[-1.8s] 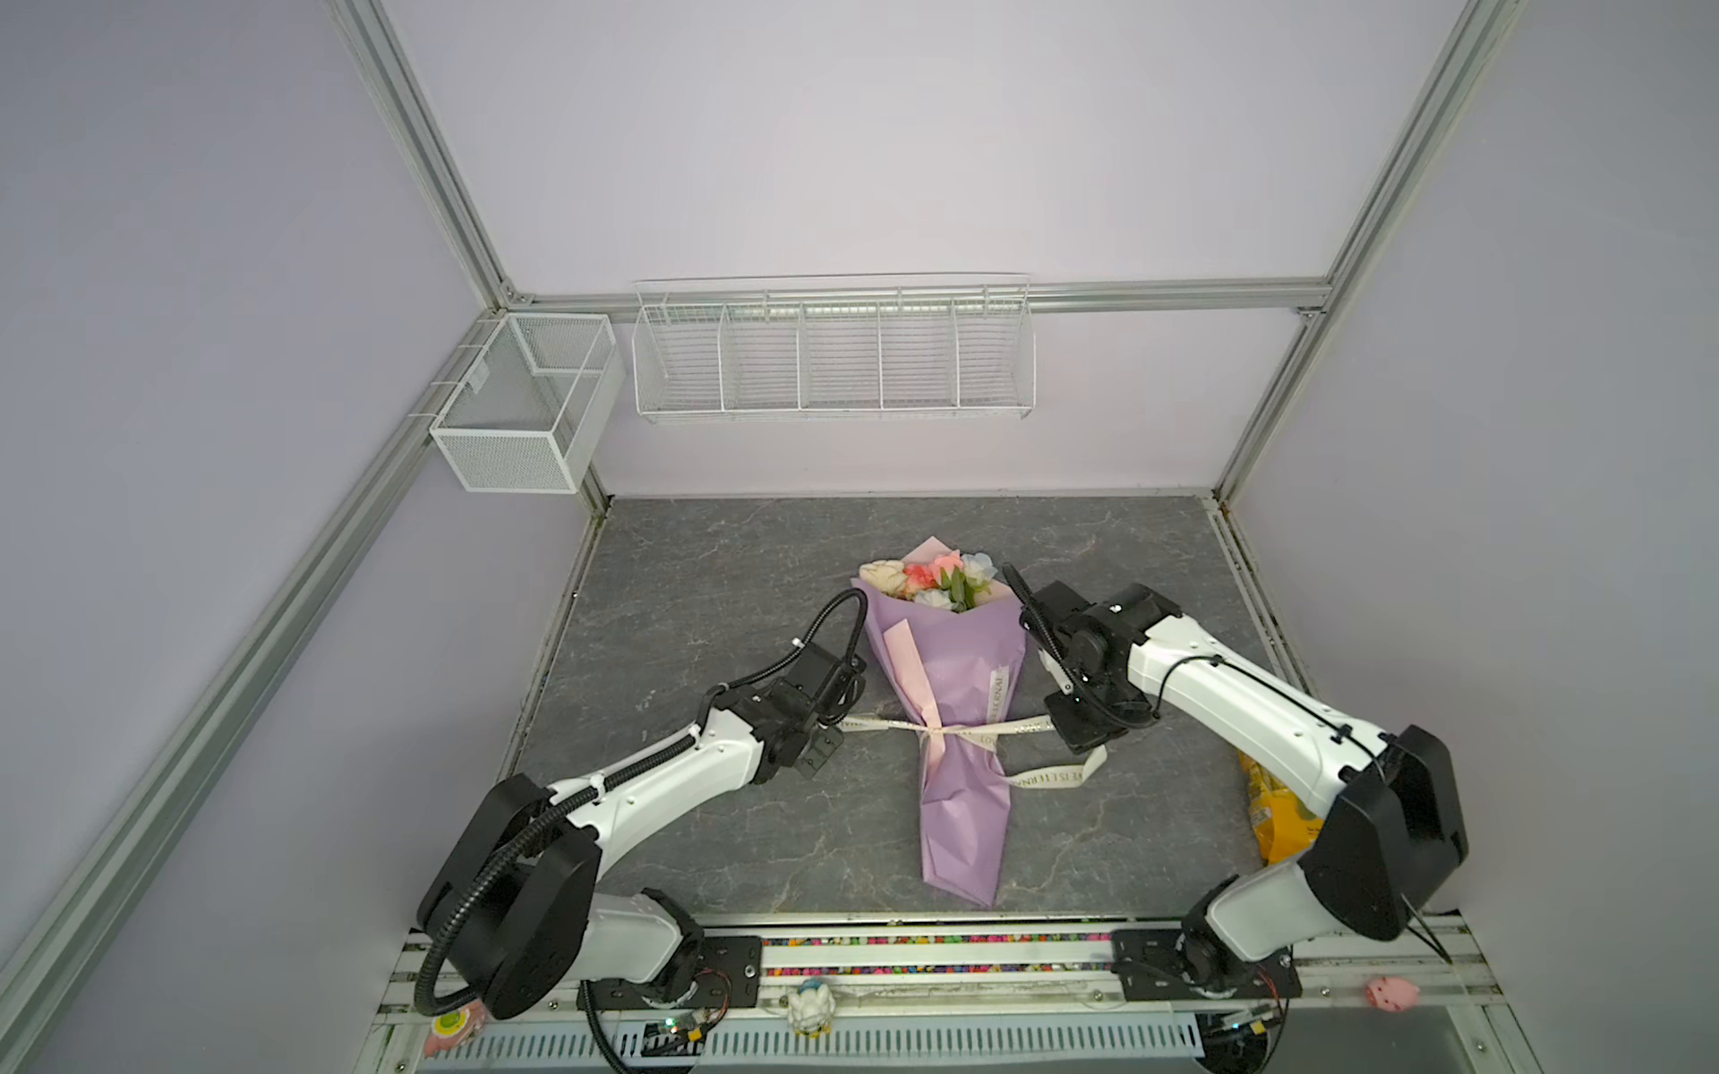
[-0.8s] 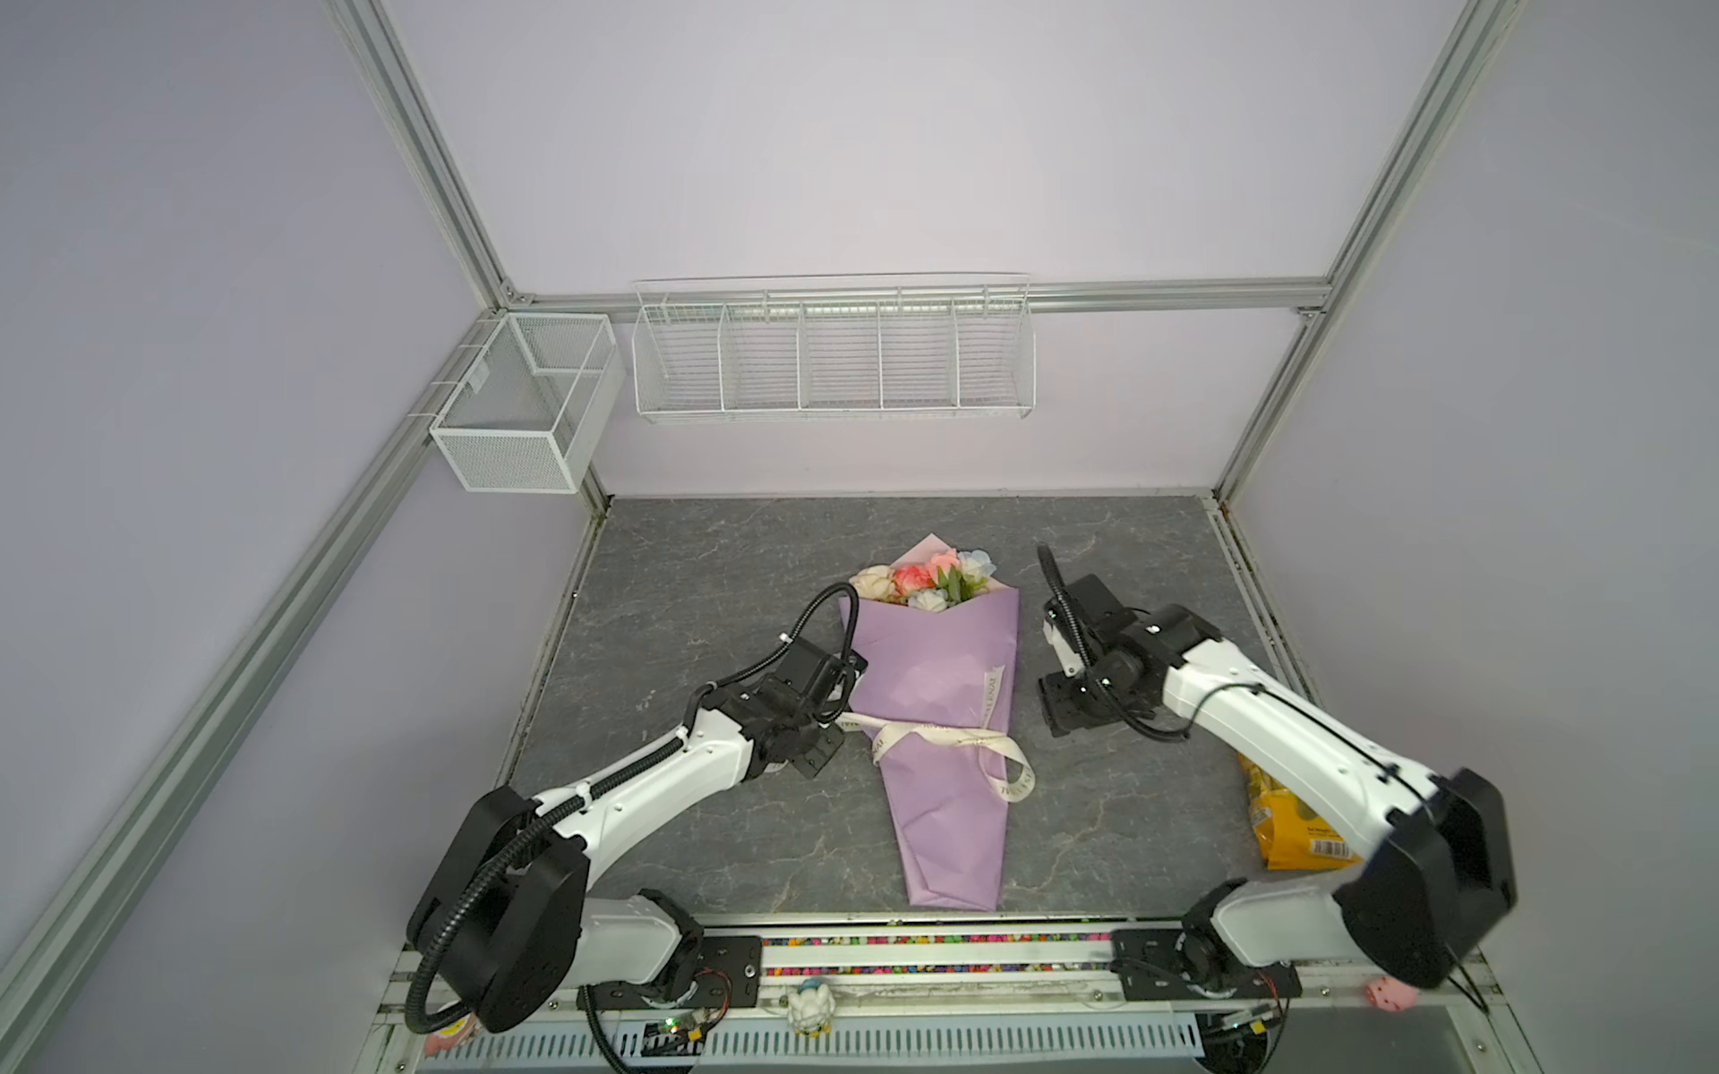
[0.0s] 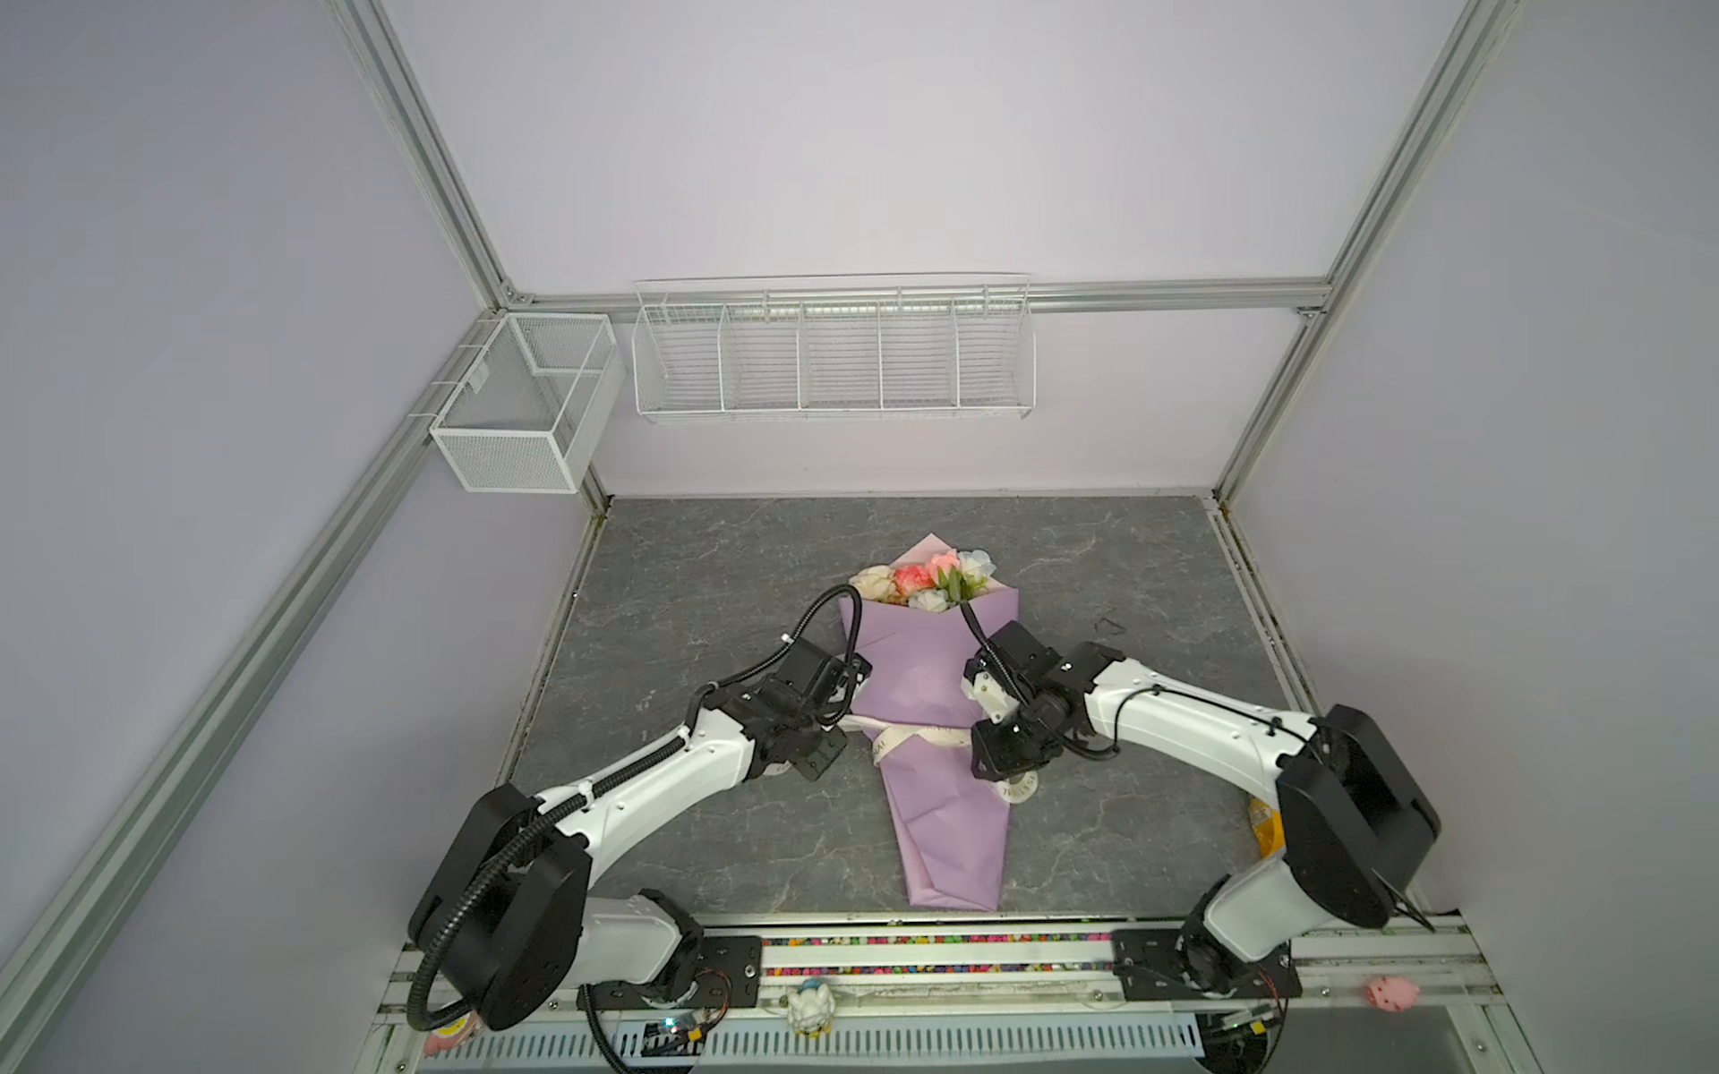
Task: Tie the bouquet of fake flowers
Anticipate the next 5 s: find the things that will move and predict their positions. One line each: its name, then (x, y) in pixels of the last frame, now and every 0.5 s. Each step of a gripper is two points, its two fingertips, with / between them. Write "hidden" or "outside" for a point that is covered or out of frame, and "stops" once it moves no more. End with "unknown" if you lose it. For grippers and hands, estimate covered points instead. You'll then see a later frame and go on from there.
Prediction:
cream ribbon: (945, 738) (945, 741) (991, 725) (975, 734) (962, 741) (954, 741) (948, 741) (950, 738) (952, 736) (954, 733) (941, 724)
left gripper: (838, 730)/(841, 725) (838, 730)/(841, 725) (838, 730)/(841, 725) (838, 730)/(841, 725) (838, 730)/(841, 725) (838, 730)/(841, 725) (838, 730)/(841, 725) (836, 730)/(839, 725) (834, 730)/(837, 725) (833, 730)/(835, 725) (803, 722)/(806, 715)
right gripper: (988, 776)/(975, 752) (1007, 800)/(999, 789) (1125, 714)/(1125, 677) (1048, 731)/(1046, 702) (983, 741)/(980, 720) (964, 736)/(959, 717) (959, 730)/(956, 720) (989, 730)/(987, 720) (1020, 730)/(1017, 721) (1050, 730)/(1048, 722) (1072, 720)/(1070, 712)

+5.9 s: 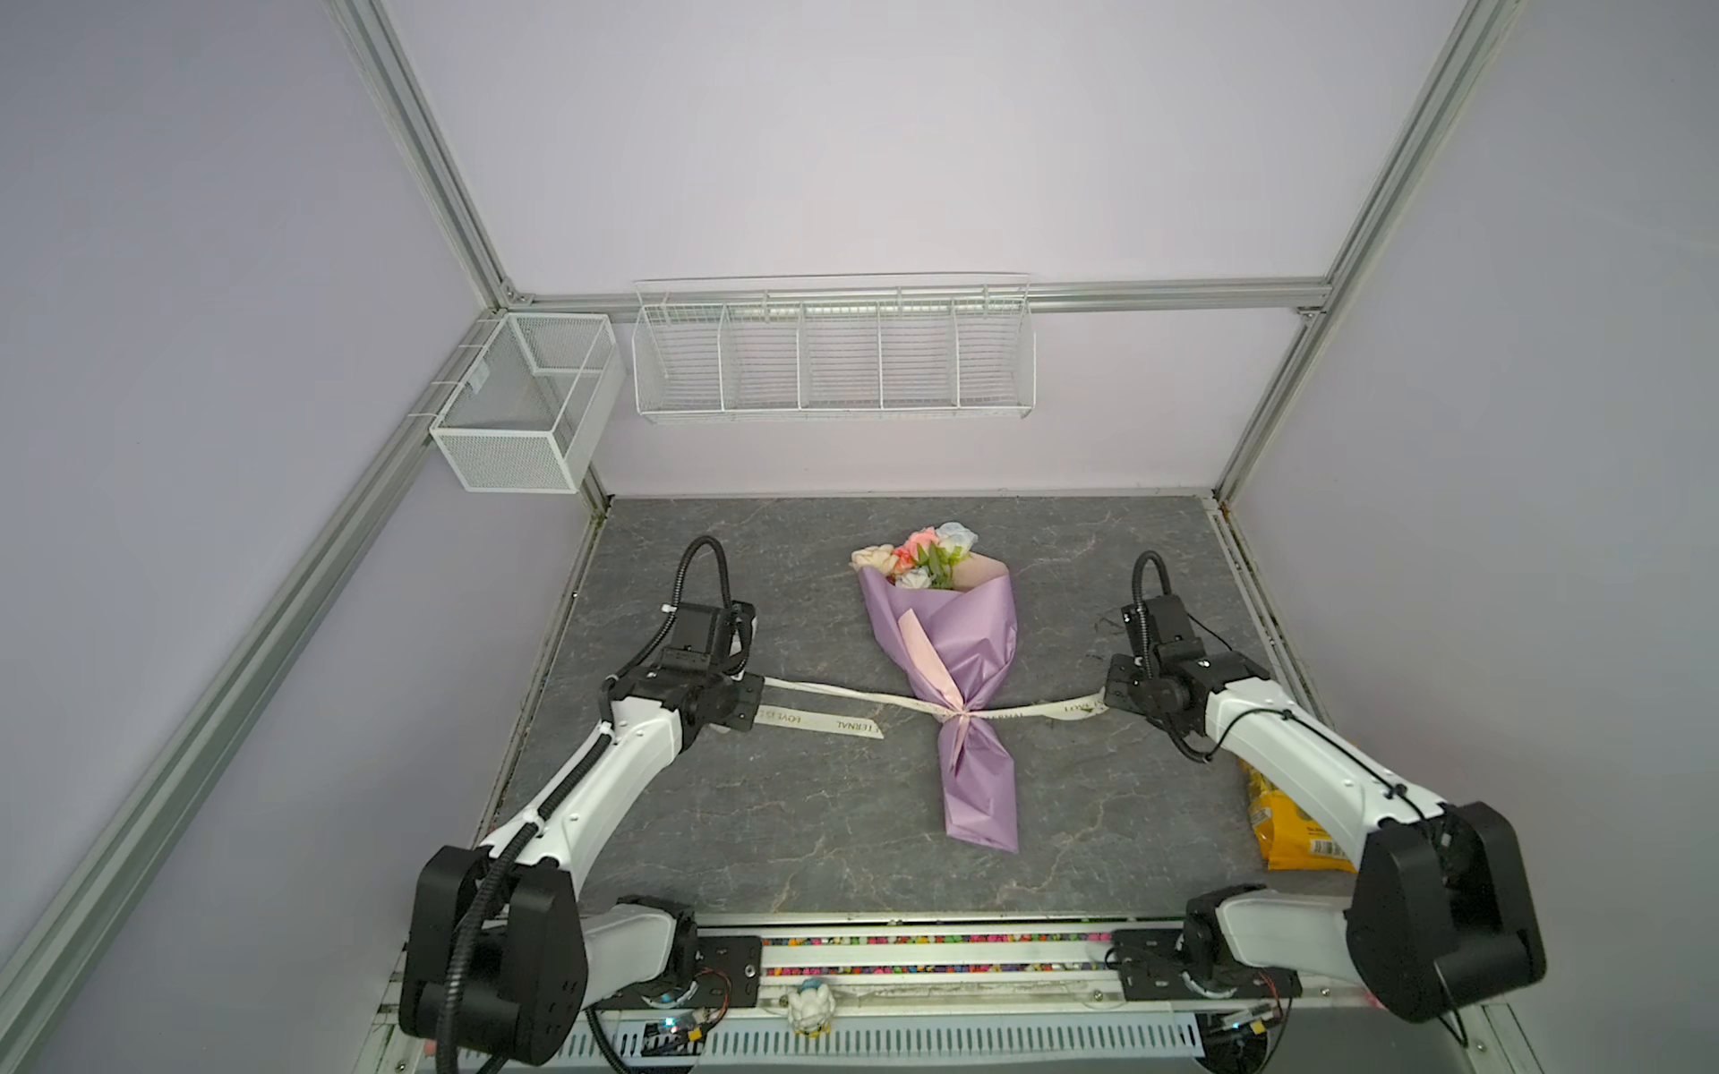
cream ribbon: (919, 709) (913, 711) (907, 713) (902, 714) (902, 714) (903, 714) (905, 714) (929, 712) (945, 712) (956, 712) (962, 714)
left gripper: (749, 706)/(752, 698) (754, 705)/(766, 694) (759, 704)/(779, 690) (764, 708)/(792, 694) (770, 731)/(802, 722) (781, 743)/(809, 730) (792, 738)/(811, 730) (835, 709)/(843, 701) (868, 703)/(870, 695) (862, 714)/(865, 706) (851, 725)/(857, 717)
right gripper: (1112, 701)/(1109, 693) (1107, 707)/(1106, 691) (1102, 712)/(1103, 689) (1098, 717)/(1101, 687) (1093, 717)/(1098, 687) (1090, 717)/(1095, 688) (1085, 717)/(1091, 690) (1080, 706)/(1064, 671) (980, 714)/(978, 679) (908, 714)/(897, 682) (881, 712)/(868, 682)

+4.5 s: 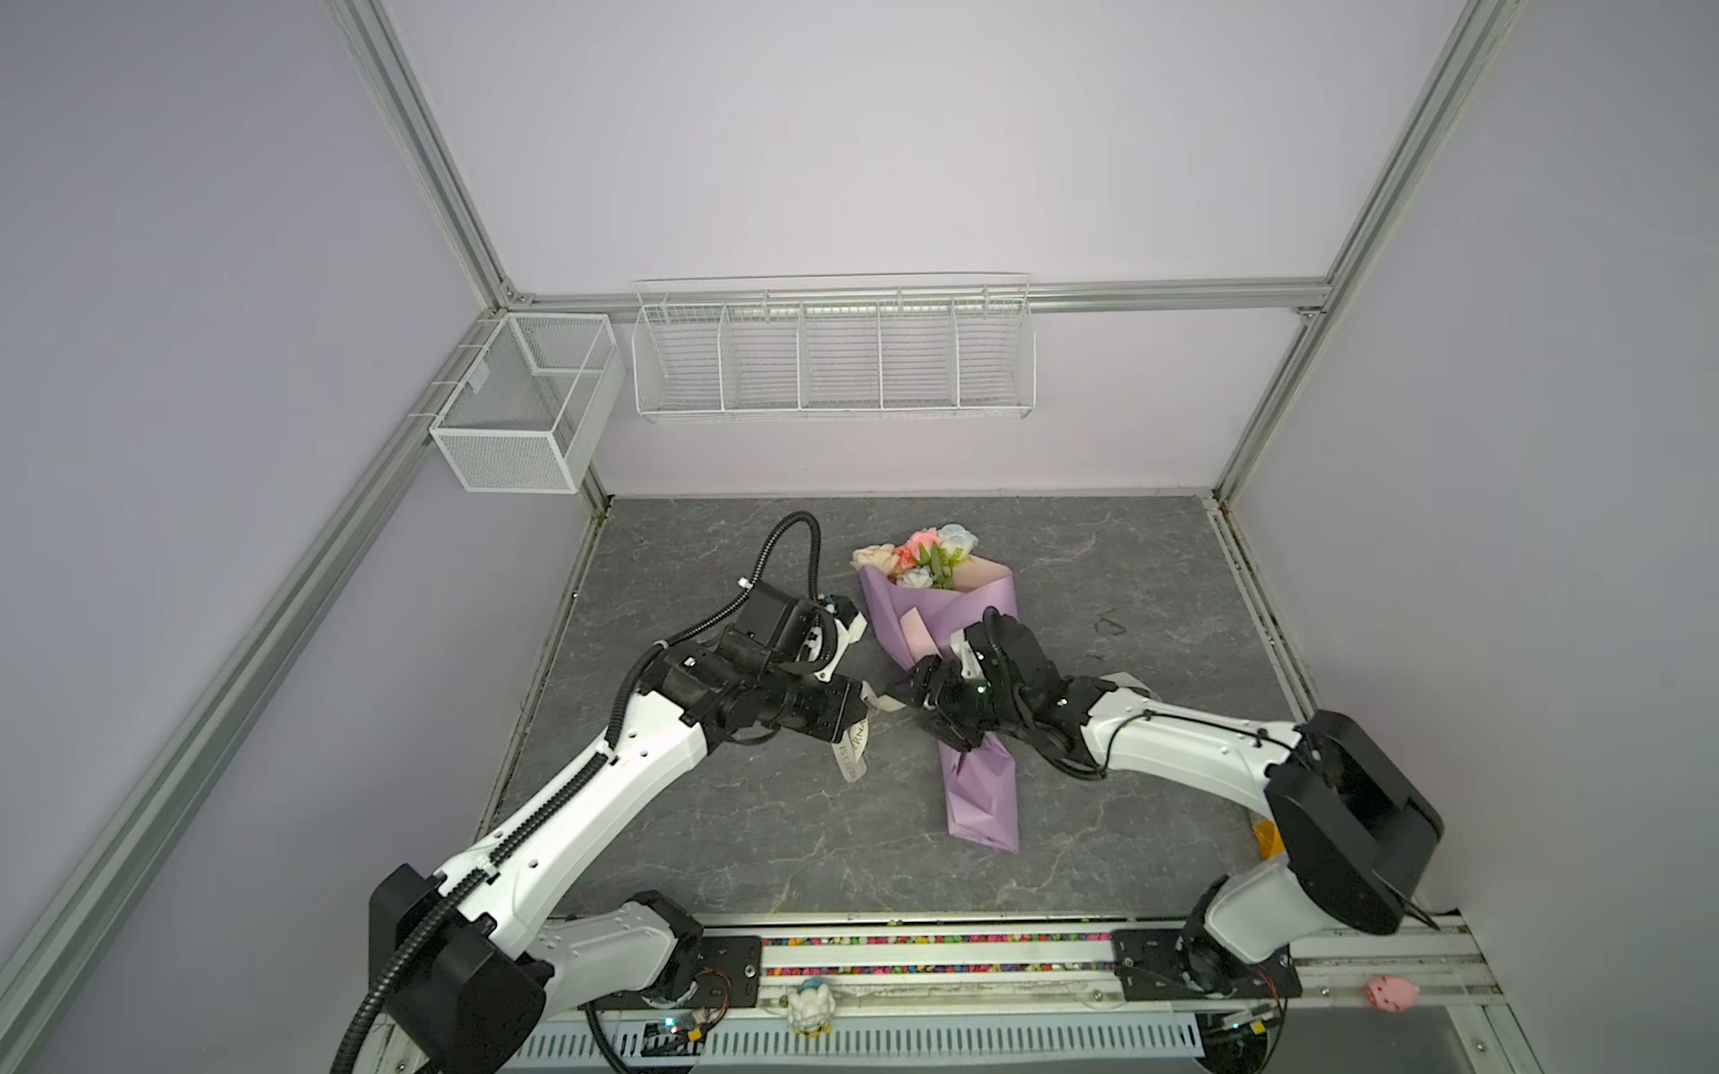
right gripper: (908, 714)/(897, 682) (881, 712)/(868, 682) (881, 730)/(862, 690) (885, 736)/(865, 695) (890, 741)/(868, 699) (894, 746)/(870, 703) (888, 740)/(862, 697) (882, 734)/(853, 691) (876, 707)/(861, 682) (882, 687)/(878, 677) (905, 687)/(902, 679)

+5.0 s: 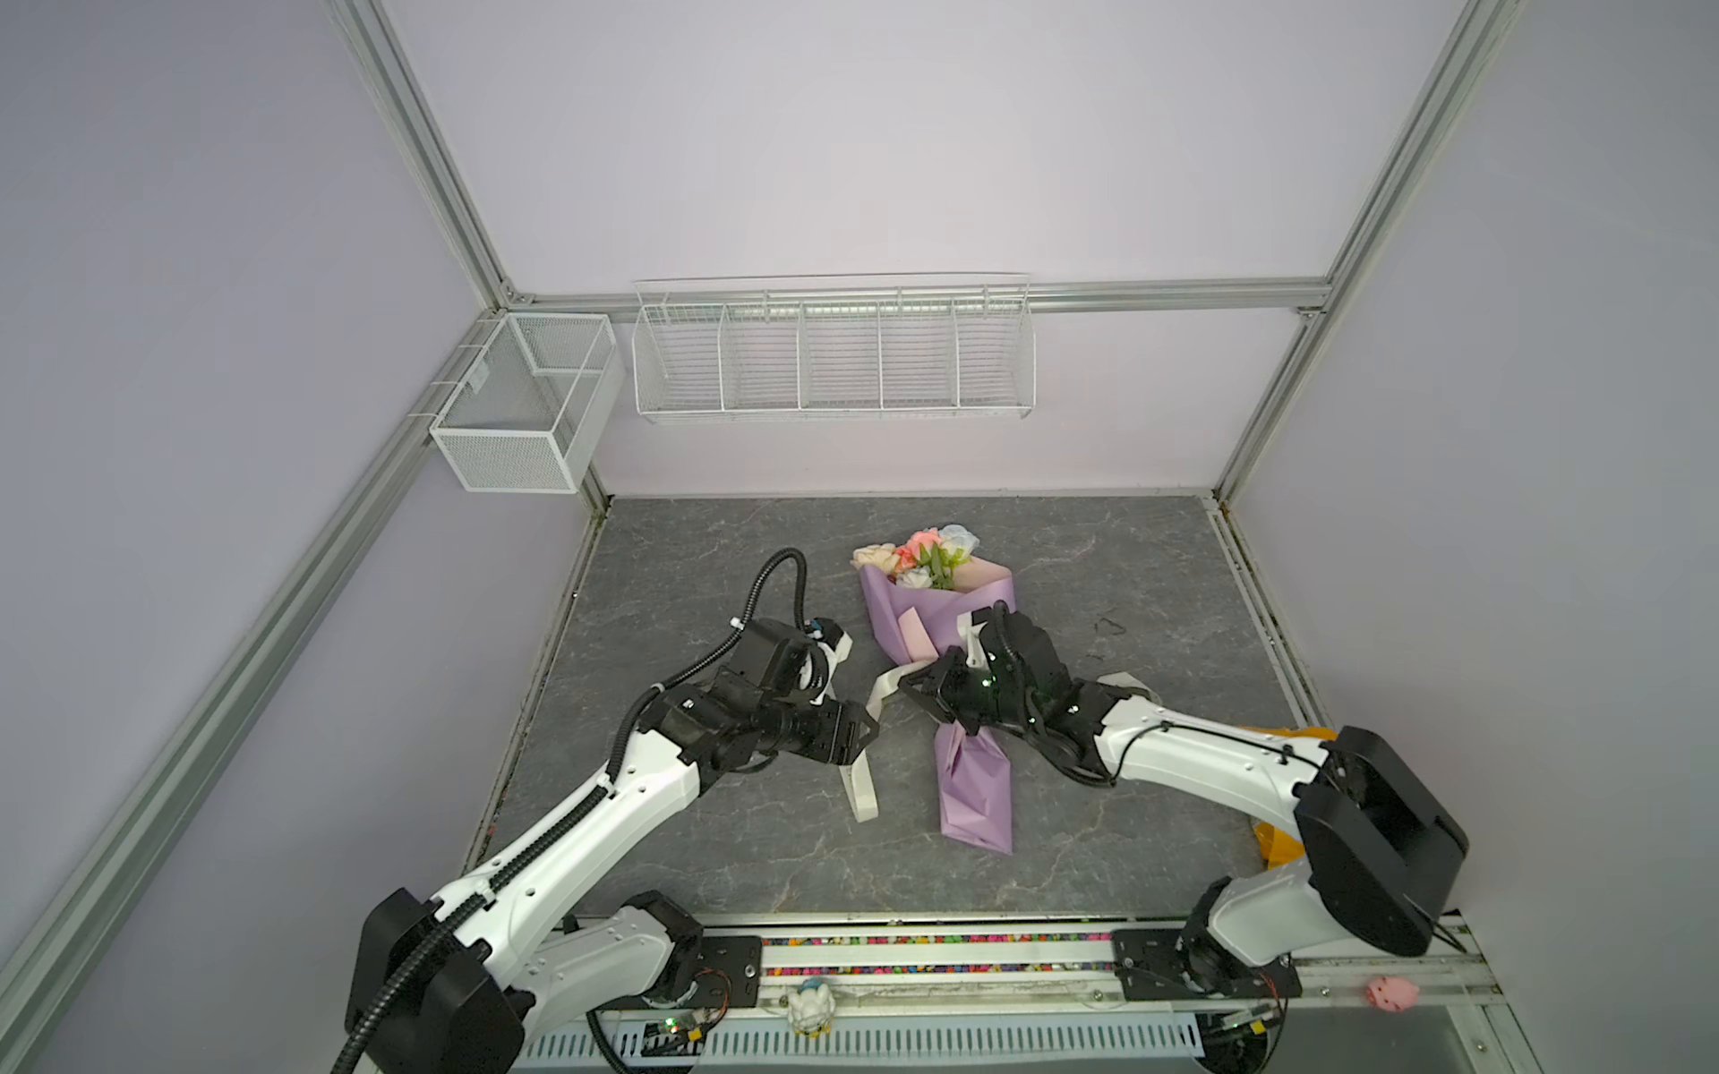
left gripper: (870, 741)/(876, 722) (894, 725)/(908, 698) (904, 721)/(914, 702) (909, 718)/(916, 707) stops
right gripper: (905, 687)/(902, 679) (919, 695)/(916, 687) (928, 697)/(925, 689) (937, 698)/(934, 690) (1005, 690)/(998, 668) (1101, 732)/(1074, 695) (1096, 729)/(1075, 699) (1103, 709)/(1086, 686) (1115, 704)/(1101, 685) (1123, 709)/(1112, 693) (1108, 691)/(1103, 680)

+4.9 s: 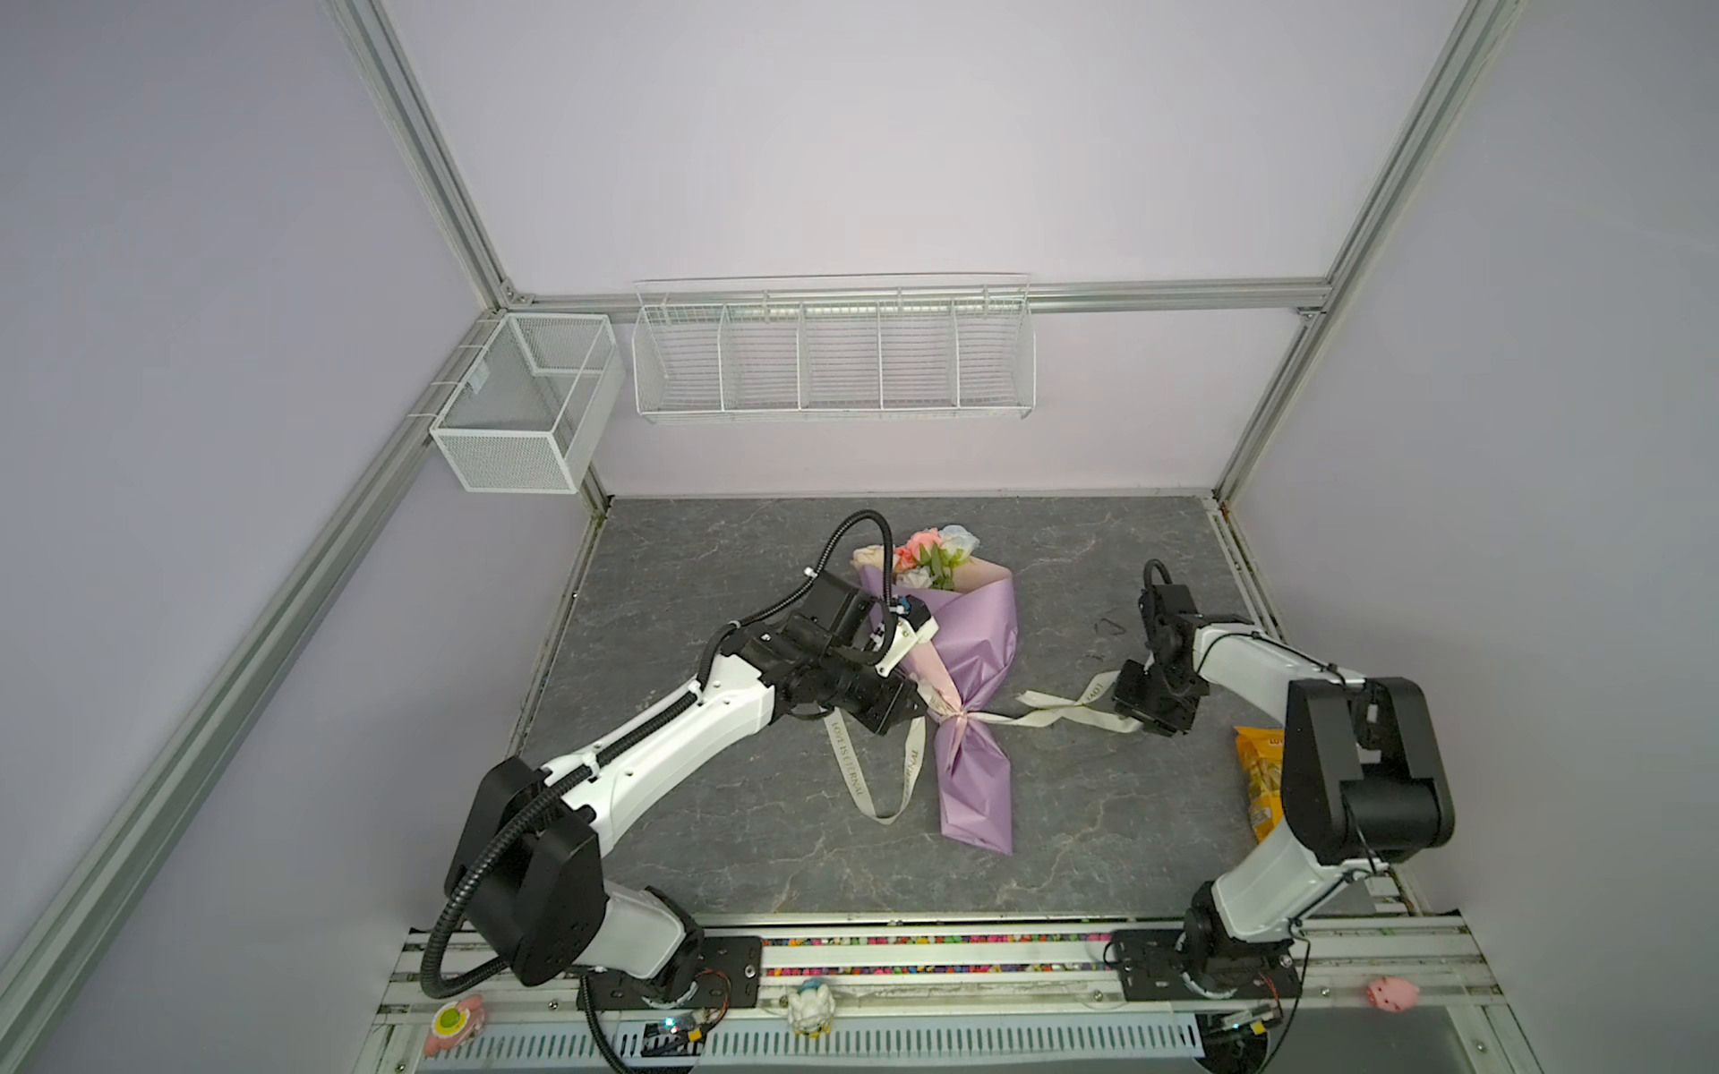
cream ribbon: (962, 728) (948, 717) (913, 720) (921, 722) (920, 726) (919, 730) (919, 728) (906, 715) stops
left gripper: (921, 714)/(927, 706) (920, 721)/(925, 713) (924, 728)/(929, 720) (929, 725)/(935, 717) (932, 726)/(936, 714) (934, 727)/(937, 712) (916, 732)/(912, 707) (867, 689)/(871, 663) (858, 680)/(863, 657) (859, 681)/(864, 662) (881, 691)/(886, 678)
right gripper: (1123, 706)/(1117, 695) (1049, 629)/(1046, 618) (908, 593)/(905, 585) (940, 647)/(937, 639) (935, 674)/(932, 665) (930, 700)/(927, 692) (943, 703)/(941, 695) (952, 701)/(949, 693) (955, 697)/(952, 689) stops

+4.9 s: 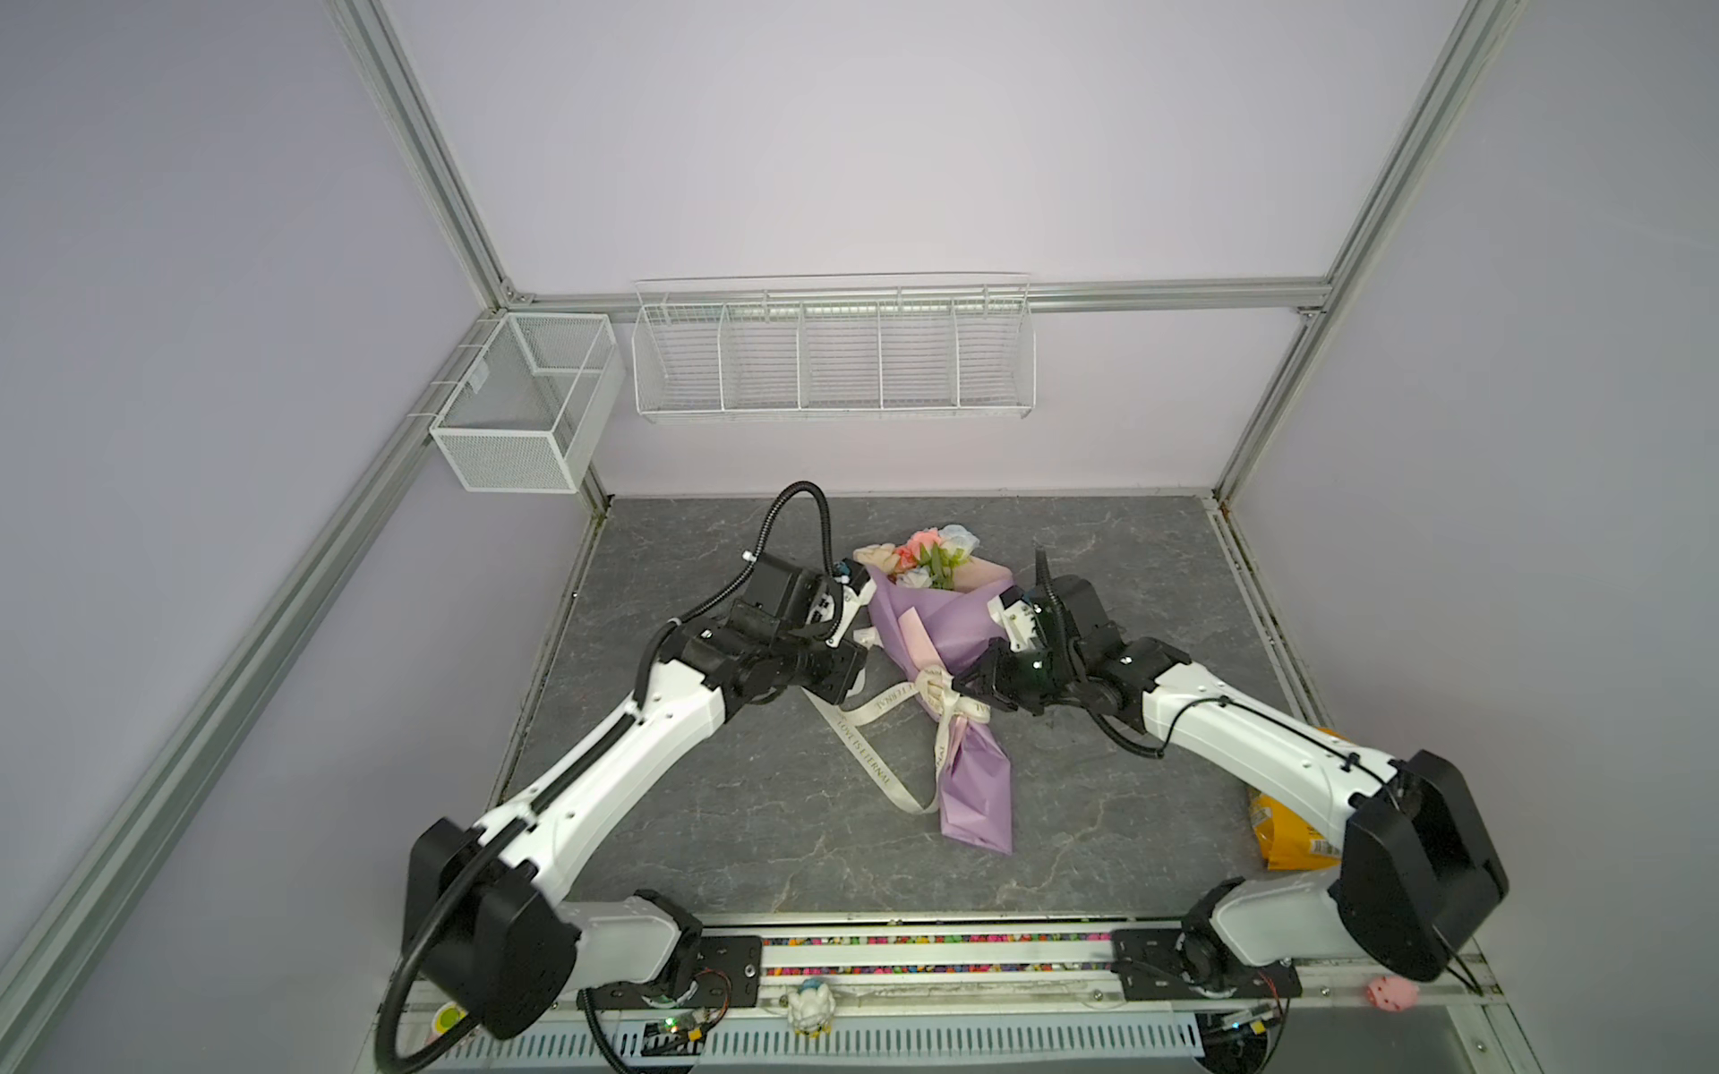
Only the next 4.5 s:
cream ribbon: (900, 714) (938, 728) (945, 741) (958, 751) (969, 756) (969, 753) (967, 750) (956, 749) stops
left gripper: (859, 682)/(865, 666) (988, 736)/(993, 727) (1056, 766)/(1061, 755) (1019, 764)/(1027, 743) (961, 739)/(973, 714) (941, 715)/(953, 695) stops
right gripper: (959, 690)/(956, 682) (972, 679)/(970, 671) (982, 673)/(980, 665) (981, 670)/(978, 660) (963, 675)/(959, 661) (980, 704)/(970, 685) (1025, 746)/(1005, 720) (1058, 822)/(1029, 773) (1042, 830)/(1029, 779) (1018, 803)/(1010, 776)

